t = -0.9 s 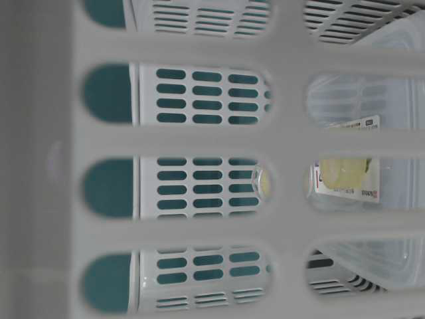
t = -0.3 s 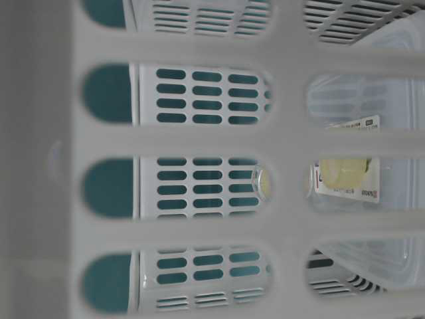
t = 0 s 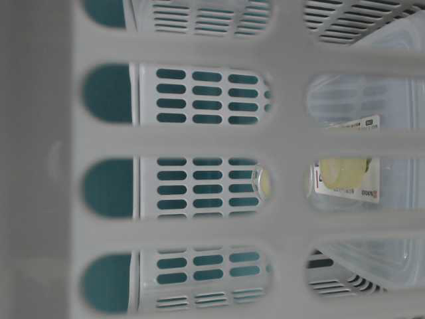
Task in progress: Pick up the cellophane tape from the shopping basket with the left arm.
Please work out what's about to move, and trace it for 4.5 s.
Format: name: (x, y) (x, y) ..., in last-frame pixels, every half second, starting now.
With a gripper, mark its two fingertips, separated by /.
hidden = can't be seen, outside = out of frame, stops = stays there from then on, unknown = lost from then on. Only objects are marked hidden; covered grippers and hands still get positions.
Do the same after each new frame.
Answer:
yellowish cellophane tape roll: (343, 160) (343, 160) (343, 160) (343, 160) (346, 160) (337, 159) (333, 162) (314, 167) (291, 173) (274, 177)
black two-finger gripper: outside (124, 201)/(114, 187) (216, 152)/(205, 149) (343, 155)/(327, 149) (376, 154)/(357, 148) (370, 153)/(353, 148) (358, 154)/(344, 149) (328, 157)/(316, 152) (295, 160)/(284, 155) (270, 162)/(260, 158)

